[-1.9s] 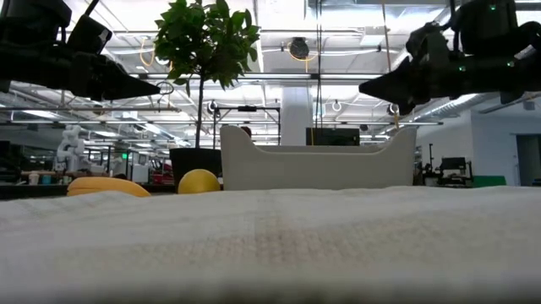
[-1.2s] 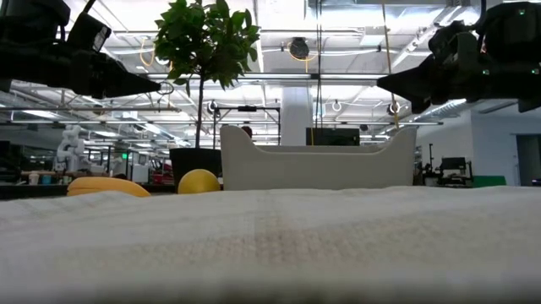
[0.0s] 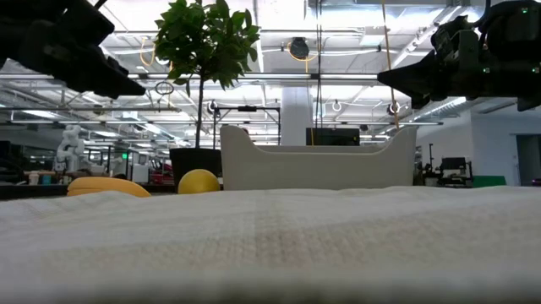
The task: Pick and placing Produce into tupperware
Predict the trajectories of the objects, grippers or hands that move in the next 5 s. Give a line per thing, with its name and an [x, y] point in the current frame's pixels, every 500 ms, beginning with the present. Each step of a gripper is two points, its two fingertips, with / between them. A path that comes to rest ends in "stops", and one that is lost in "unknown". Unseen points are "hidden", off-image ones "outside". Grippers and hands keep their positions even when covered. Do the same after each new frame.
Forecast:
robot's left gripper: [145, 92]/[143, 92] [154, 93]/[153, 93] [150, 88]/[148, 87] [134, 122]/[132, 121] [125, 117]/[115, 111] [136, 124]/[102, 104] [132, 147]/[93, 136] [130, 169]/[90, 167] [130, 182]/[90, 183] [129, 182]/[89, 183] [127, 187]/[88, 189]

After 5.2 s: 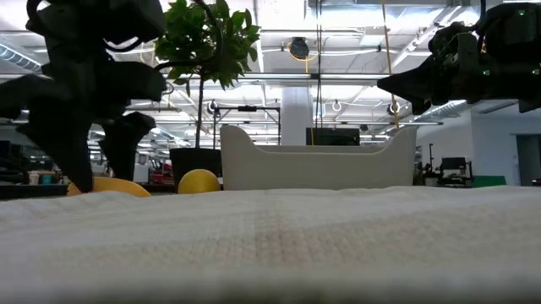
orange-yellow toy fruit wedge: [109, 190] [109, 190] [110, 190] [111, 189] [120, 185] [141, 161] [173, 123] [201, 108] [250, 86] [279, 97] [298, 109]
robot's left gripper: [130, 189]/[88, 194] [126, 207]/[80, 216] [130, 208]/[88, 215] [126, 209]/[96, 214] [125, 207]/[100, 211] [145, 166]/[127, 170] [180, 134]/[166, 137] [208, 119]/[200, 120] [257, 99]/[249, 98] [300, 121]/[291, 121] [313, 110]/[302, 105]

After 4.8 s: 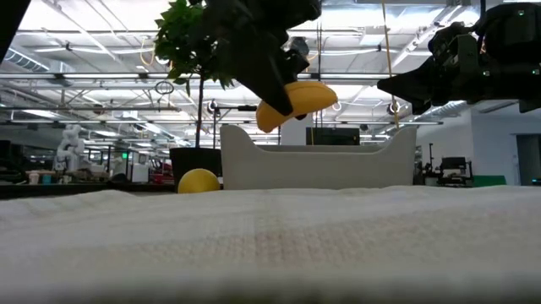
orange-yellow toy fruit wedge: [297, 104] [299, 116] [301, 131] [299, 155] [298, 162] [297, 164] [298, 165] hidden hidden hidden hidden
robot's left gripper: [303, 116]/[290, 113] [314, 124]/[303, 118] [306, 148]/[294, 143] [301, 170]/[287, 165] [297, 178]/[281, 176] [297, 178]/[281, 176] [301, 177]/[283, 175] [301, 170]/[282, 169] [279, 108]/[274, 107] [261, 57]/[261, 57] [235, 38]/[235, 38]

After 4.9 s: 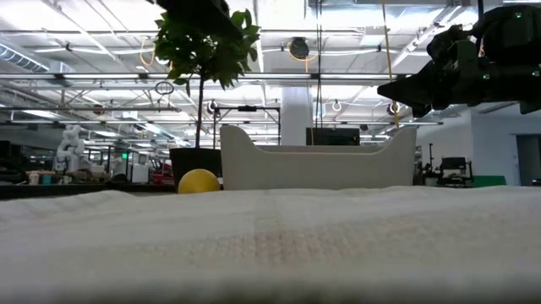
robot's left gripper: [242, 37]/[242, 37] [204, 48]/[204, 48] [177, 79]/[177, 79] [156, 105]/[156, 105] [152, 110]/[152, 110] [151, 107]/[150, 107] [145, 104]/[144, 104] [149, 108]/[149, 108] [164, 142]/[157, 144] [182, 129]/[156, 137] [194, 132]/[171, 125]
robot's right gripper: [378, 91]/[378, 91] [378, 91]/[378, 91] [378, 87]/[378, 87] [381, 78]/[381, 78] stops

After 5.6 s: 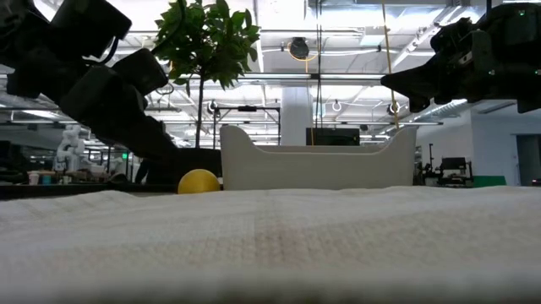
robot's left gripper: [191, 164]/[179, 155] [200, 153]/[187, 146] [195, 158]/[172, 140] [197, 160]/[170, 152] [201, 157]/[169, 143] [208, 167]/[177, 160] [216, 191]/[183, 193] [222, 200]/[192, 204] [222, 199]/[188, 205] [226, 196]/[191, 202] [234, 195]/[196, 202]

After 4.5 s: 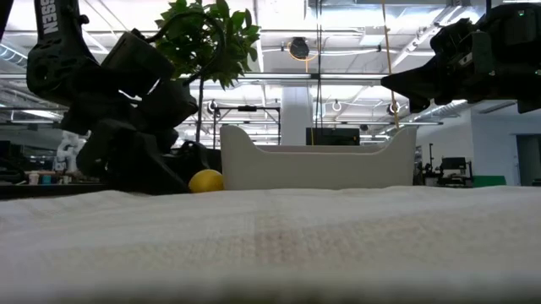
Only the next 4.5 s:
yellow lemon: [208, 187] [208, 187] [211, 187] [214, 186] [215, 182] [209, 159] [202, 123] [206, 84] [220, 58] [235, 32]
light gray plastic bin: [318, 162] [324, 162] [324, 162] [326, 162] [329, 162] stops
robot's left gripper: [226, 196]/[191, 202] [234, 195]/[196, 202] [232, 197]/[195, 204] [226, 198]/[203, 202] [223, 198]/[201, 201] [218, 174]/[195, 175] [209, 135]/[188, 132] [214, 91]/[195, 85] [213, 50]/[196, 39] [230, 42]/[218, 29]

